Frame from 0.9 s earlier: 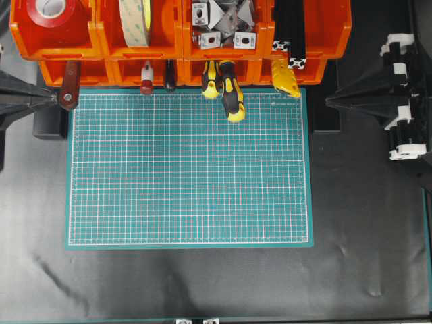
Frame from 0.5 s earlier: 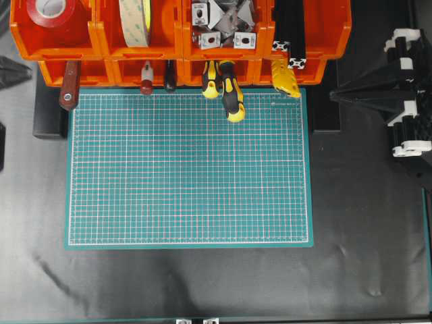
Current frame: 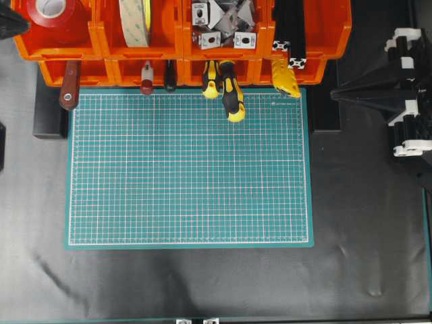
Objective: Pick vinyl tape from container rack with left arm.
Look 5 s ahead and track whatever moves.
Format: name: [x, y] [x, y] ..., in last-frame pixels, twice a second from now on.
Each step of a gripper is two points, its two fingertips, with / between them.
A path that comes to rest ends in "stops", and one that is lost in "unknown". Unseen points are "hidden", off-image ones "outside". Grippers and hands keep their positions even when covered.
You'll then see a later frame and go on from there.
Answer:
red vinyl tape roll: [51, 9] [51, 9] [51, 9] [51, 9] [53, 9] [56, 10] [53, 13] [53, 71] [128, 165] [158, 190] [164, 194]
robot's left gripper: [32, 25]/[33, 31] [47, 26]/[46, 51] outside/[55, 60] [57, 7]/[59, 64] [60, 8]/[63, 62] [62, 23]/[62, 40] [57, 4]/[57, 23] [54, 88]/[49, 111] [131, 183]/[125, 202] [156, 198]/[151, 213] [161, 198]/[157, 212]
robot's right gripper: [340, 95]/[339, 86] [340, 95]/[339, 86] [341, 97]/[340, 88] [340, 97]/[340, 88] [341, 96]/[340, 88] [345, 96]/[345, 87] [349, 95]/[349, 86] [349, 95]/[349, 86] [352, 94]/[351, 85] stops

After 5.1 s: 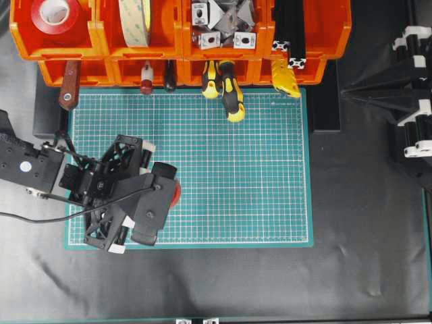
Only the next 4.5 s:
robot's left gripper: [161, 198]/[157, 213] [168, 177]/[153, 225] [155, 167]/[143, 218] [76, 134]/[58, 195] [23, 114]/[2, 175] [3, 90]/outside [9, 94]/outside [12, 95]/outside [13, 94]/outside unknown

